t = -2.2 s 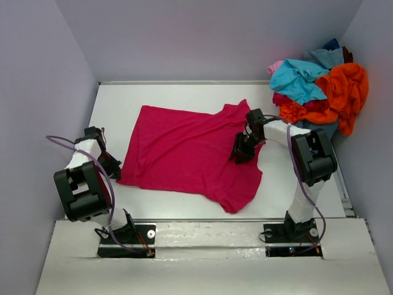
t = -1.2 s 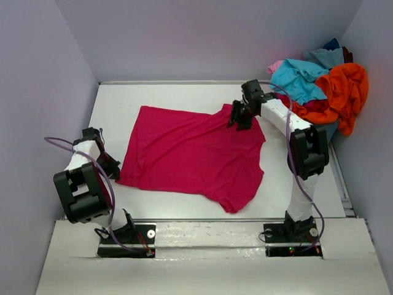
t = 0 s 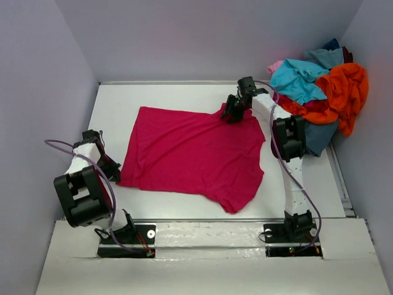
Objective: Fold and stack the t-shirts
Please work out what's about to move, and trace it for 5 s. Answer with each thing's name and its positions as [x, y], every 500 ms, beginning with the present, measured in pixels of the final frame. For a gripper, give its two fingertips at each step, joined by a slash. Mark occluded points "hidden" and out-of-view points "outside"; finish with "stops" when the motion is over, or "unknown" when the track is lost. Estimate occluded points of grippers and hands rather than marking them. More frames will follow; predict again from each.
magenta t-shirt: [196, 153] [201, 152] [202, 151] [203, 152] stops
left gripper: [119, 181]/[119, 181] [117, 183]/[117, 183] [118, 184]/[118, 184] [124, 188]/[124, 188] [120, 171]/[124, 168] [133, 144]/[139, 140] [145, 120]/[152, 117] [146, 107]/[154, 104] [147, 110]/[157, 107] [146, 112]/[156, 109] [144, 114]/[155, 111]
right gripper: [221, 118]/[227, 122] [226, 117]/[233, 121] [229, 116]/[235, 120] [230, 116]/[236, 120] [229, 117]/[238, 122] [224, 125]/[235, 128] [222, 129]/[235, 132] [223, 127]/[236, 132] [222, 126]/[235, 130] [225, 122]/[238, 126] [228, 117]/[241, 122]

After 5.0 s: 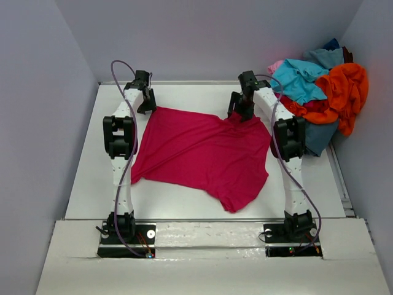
magenta t-shirt: [206, 152] [205, 152] [203, 152] [200, 152] stops
left gripper: [144, 114]/[155, 111] [143, 114]/[154, 111] [139, 115]/[150, 113] [135, 116]/[145, 114] [131, 117]/[141, 115] [131, 117]/[141, 115] [132, 118]/[142, 115] [132, 119]/[144, 115] [132, 117]/[146, 113] stops
right gripper: [228, 117]/[241, 122] [232, 113]/[245, 118] [233, 112]/[245, 117] [234, 110]/[246, 115] [238, 107]/[249, 112] [244, 100]/[255, 107] [241, 99]/[252, 105] [238, 98]/[248, 104] stops

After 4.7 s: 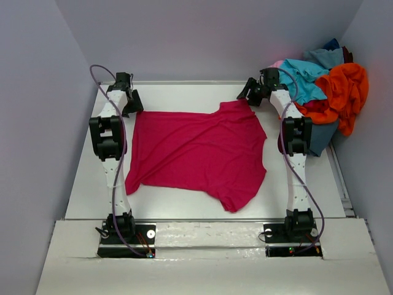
left gripper: [129, 117]/[142, 111] [136, 114]/[148, 109] [140, 113]/[144, 112] [141, 111]/[142, 110] [139, 107]/[140, 107] [137, 107]/[138, 106] [135, 106]/[137, 105] [134, 107]/[135, 106] [134, 115]/[135, 114] [134, 123]/[135, 122] [133, 127]/[135, 127]
right gripper: [237, 98]/[247, 104] [237, 98]/[247, 104] [241, 103]/[244, 105] [242, 105]/[244, 106] [243, 106]/[244, 107] [243, 105]/[245, 105] [244, 103]/[245, 104] [244, 104]/[245, 104] [243, 112]/[244, 112] [243, 119]/[244, 120] [243, 126]/[244, 126]

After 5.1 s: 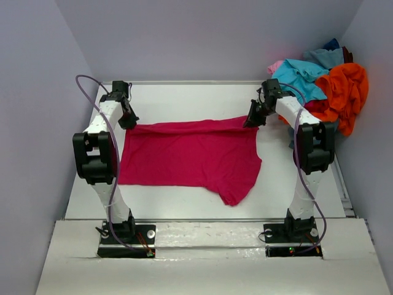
left gripper: [133, 128]/[134, 127] [133, 130]/[134, 130] [131, 134]/[139, 129] [127, 135]/[138, 130] [126, 134]/[136, 128] [132, 134]/[141, 128] [134, 132]/[142, 128] [127, 127]/[136, 123] [131, 129]/[139, 125] [137, 132]/[145, 128] [138, 130]/[145, 126]
right gripper: [243, 127]/[244, 127] [244, 131]/[245, 132] [242, 133]/[249, 136] [241, 133]/[250, 136] [241, 131]/[249, 134] [240, 130]/[249, 133] [239, 130]/[249, 134] [239, 132]/[248, 135] [239, 134]/[247, 137] [238, 131]/[247, 134] [236, 124]/[245, 128]

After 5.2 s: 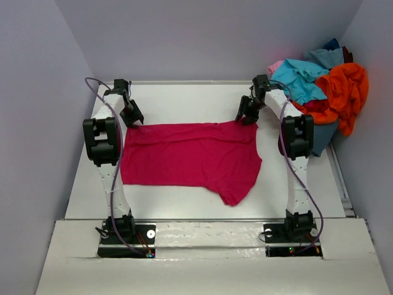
left gripper: [137, 128]/[143, 124] [131, 125]/[139, 121] stops
right gripper: [235, 121]/[243, 125] [233, 117]/[241, 121] [237, 123]/[245, 127] [240, 129]/[249, 132] [244, 135]/[252, 138] [245, 134]/[252, 137] [246, 135]/[251, 137] [246, 136]/[248, 137] [242, 137]/[243, 138] [239, 146]/[243, 147] [240, 149]/[249, 150]

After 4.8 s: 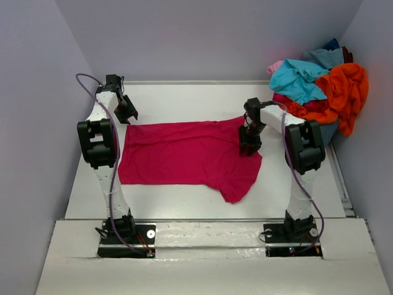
right gripper: [240, 155]/[248, 156] [241, 141]/[249, 142] [232, 127]/[241, 129] [227, 122]/[235, 124] [226, 127]/[232, 130] [226, 129]/[229, 131] [225, 133]/[226, 133] [222, 135]/[223, 136] [219, 143]/[222, 143] [216, 126]/[223, 126] [220, 127]/[227, 128]

